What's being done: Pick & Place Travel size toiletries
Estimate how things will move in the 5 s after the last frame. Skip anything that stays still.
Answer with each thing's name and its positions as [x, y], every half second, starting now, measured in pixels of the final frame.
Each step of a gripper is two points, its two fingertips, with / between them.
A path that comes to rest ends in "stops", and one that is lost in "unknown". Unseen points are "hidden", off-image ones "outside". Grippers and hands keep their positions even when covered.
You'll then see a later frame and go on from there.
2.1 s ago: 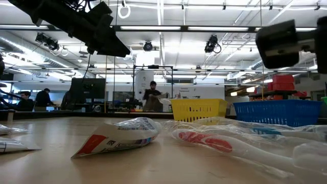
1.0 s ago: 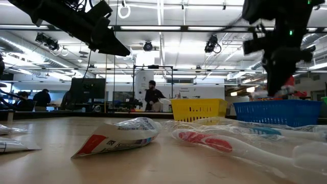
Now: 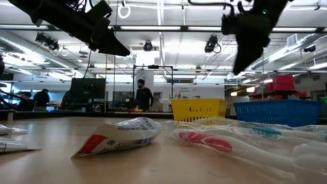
wrapped blue and white toothbrush: [270, 132] [270, 132] [270, 132] [270, 132] [270, 132] [268, 131] [239, 97] [199, 57] [194, 77] [188, 97] hidden
robot's left gripper: [127, 55]/[129, 54] [127, 56]/[130, 54] [130, 52]/[129, 46] [129, 51]/[127, 44] [129, 53]/[129, 47] [128, 55]/[127, 49] [128, 55]/[127, 50] [129, 57]/[127, 53] [130, 64]/[129, 61] [130, 64]/[130, 62] [129, 64]/[127, 60]
robot's right gripper: [235, 73]/[236, 76] [227, 74]/[228, 80] [229, 94]/[229, 99] [235, 98]/[233, 103] [248, 100]/[239, 109] [253, 140]/[245, 141] [224, 110]/[223, 111] [182, 40]/[182, 40] [182, 79]/[182, 79] [185, 98]/[185, 98] [186, 99]/[187, 98]

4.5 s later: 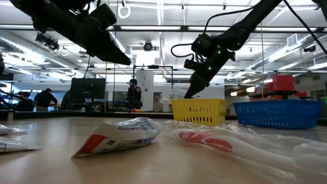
small silvery tube: [5, 130] [5, 130] [5, 130] [7, 128] [9, 127] [24, 120] [58, 107] [123, 73] [135, 66] stops
robot's left gripper: [130, 64]/[130, 62] [129, 64]/[127, 60] [113, 65]/[106, 56] [96, 73]/[85, 64] [27, 116]/outside [15, 134]/outside [34, 129]/[27, 130] [127, 76]/[125, 77] [145, 65]/[144, 64] stops
robot's right gripper: [185, 98]/[185, 98] [186, 99]/[187, 98] [181, 84]/[185, 83] [183, 64]/[183, 68] [174, 47]/[175, 53] [174, 47]/[175, 52] [170, 44]/[171, 50] [159, 69]/[160, 71] [146, 65]/[150, 65] [146, 63]/[148, 62] [146, 62]/[147, 62]

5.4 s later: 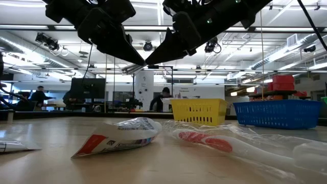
small silvery tube: [135, 67] [138, 72] [185, 72] [242, 81] hidden hidden hidden hidden hidden hidden hidden
red and white toothpaste tube: [121, 136] [121, 136] [121, 136] [121, 136] [121, 136] [121, 136] [121, 136] [121, 136] [121, 136] [110, 135] [113, 131]
robot's left gripper: [145, 65]/[144, 64] [145, 66]/[143, 65] [145, 67]/[144, 66] [145, 67]/[145, 65] [145, 66]/[145, 65] [145, 66]/[145, 65] [134, 74]/[134, 72] [117, 46]/[117, 41] [111, 31]/[111, 25] stops
robot's right gripper: [147, 62]/[147, 62] [149, 65]/[150, 66] [185, 67]/[186, 68] [250, 65]/[252, 65] [269, 96]/[272, 95] [249, 82]/[256, 82] [177, 6]/[174, 19] [150, 51]/[143, 60] [145, 99]/[129, 103] [154, 147]/[138, 141] [148, 138]/[139, 136]

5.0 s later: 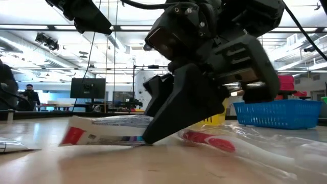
red and white toothpaste tube: [113, 131] [193, 56] [280, 68] hidden hidden hidden hidden hidden hidden hidden hidden
wrapped red and white toothbrush: [255, 150] [255, 150] [255, 150] [255, 150] [255, 150] [255, 150] [255, 150] [255, 150] [255, 150] [263, 151] [243, 125]
robot's left gripper: [111, 33]/[111, 27] [111, 33]/[111, 27] [111, 34]/[110, 28] [110, 35]/[110, 30] [110, 35]/[111, 29] [112, 29]/[111, 22] [130, 29]/[124, 19] [146, 67]/[136, 60] [192, 87]/[183, 84] [204, 154]/[191, 160] [180, 132]/[179, 132]
robot's right gripper: [148, 138]/[139, 136] [204, 61]/[198, 65] [285, 64]/[282, 67] outside outside outside outside/[302, 16] outside/[276, 16] outside/[267, 18] outside/[266, 18] outside/[253, 21]

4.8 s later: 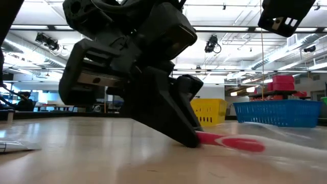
wrapped red and white toothbrush: [274, 147] [196, 91] [188, 85] [183, 88] [180, 89] [181, 90] [182, 77] [184, 66] [189, 79] hidden hidden
robot's left gripper: [195, 155]/[192, 156] [157, 87]/[156, 87] [159, 81]/[159, 81] [157, 84]/[156, 84] [156, 84]/[155, 85] [159, 81]/[158, 82] [139, 49]/[137, 48] [115, 21]/[115, 20] stops
robot's right gripper: outside/[266, 18] [219, 21]/[217, 36] [176, 69]/[178, 75] [178, 90]/[178, 89] [178, 89]/[178, 89] [179, 91]/[179, 90] [180, 87]/[180, 87] [186, 59]/[186, 59] [187, 86]/[187, 86] [190, 104]/[190, 104] [186, 91]/[189, 90]

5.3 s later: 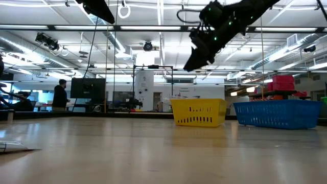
white tube with black print: [6, 146] [6, 146] [6, 146] [6, 146] [5, 146] [9, 147] [42, 133] [57, 130] [60, 129] stops
robot's left gripper: [114, 23]/[113, 21] [112, 32]/[111, 28] [120, 10]/[115, 0] [95, 33]/[72, 2] [11, 118]/outside outside [54, 126]/[42, 124] [98, 104]/[97, 101] [87, 110]/[84, 110] [82, 131]/[79, 136] [86, 132]/[83, 135]
robot's right gripper: [184, 70]/[187, 72] [180, 51]/[181, 56] [185, 26]/[182, 37] [193, 6]/[189, 23] outside/[196, 3] [207, 2]/[195, 23] stops

